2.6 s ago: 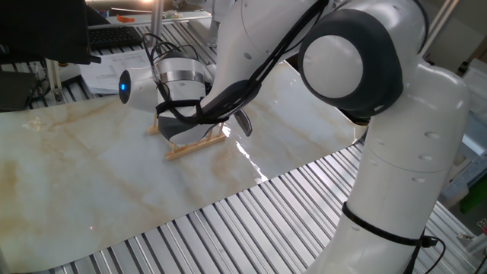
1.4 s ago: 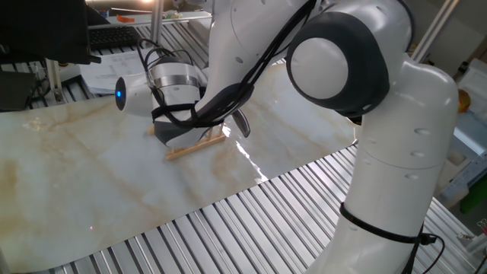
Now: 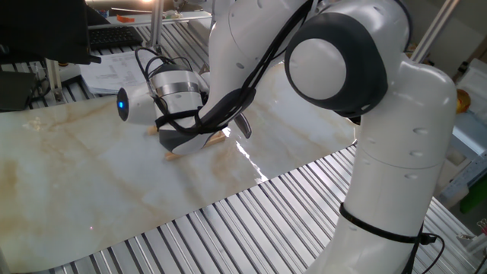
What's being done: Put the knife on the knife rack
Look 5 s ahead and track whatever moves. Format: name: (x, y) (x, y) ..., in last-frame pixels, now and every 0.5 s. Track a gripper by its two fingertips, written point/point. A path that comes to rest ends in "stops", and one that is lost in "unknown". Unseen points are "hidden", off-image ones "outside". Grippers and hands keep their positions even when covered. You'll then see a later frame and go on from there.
gripper: (236, 106)/(233, 110) (235, 106)/(232, 111) (235, 108)/(232, 112) (233, 108)/(230, 113) (233, 109)/(230, 114) (233, 110)/(230, 115) (232, 111)/(229, 116) (230, 112)/(228, 117) stops

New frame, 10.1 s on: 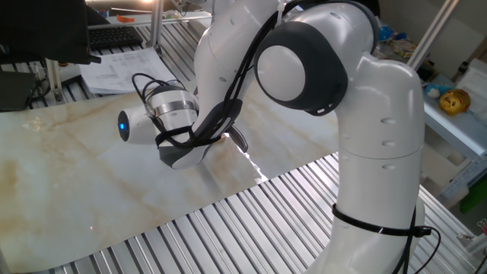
gripper: (231, 123)/(228, 127) (231, 123)/(228, 127) (231, 123)/(228, 127) (235, 114)/(221, 135) (235, 113)/(220, 135) (234, 108)/(215, 129) (233, 105)/(212, 124) (233, 102)/(210, 118) (235, 99)/(210, 110) (238, 97)/(213, 106) (240, 97)/(215, 104)

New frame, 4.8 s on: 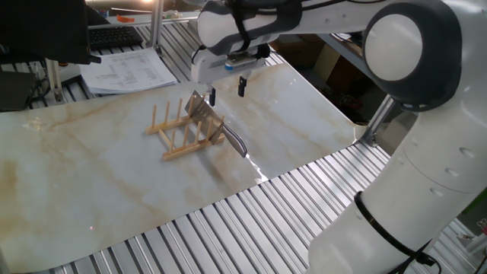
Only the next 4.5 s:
gripper: (239, 97)/(214, 104) (241, 96)/(217, 103) (245, 95)/(221, 102) (246, 95)/(222, 102) (247, 95)/(223, 102) (250, 95)/(226, 102) (252, 95)/(227, 102) (252, 95)/(227, 102) (252, 95)/(227, 102) (242, 99)/(240, 99)

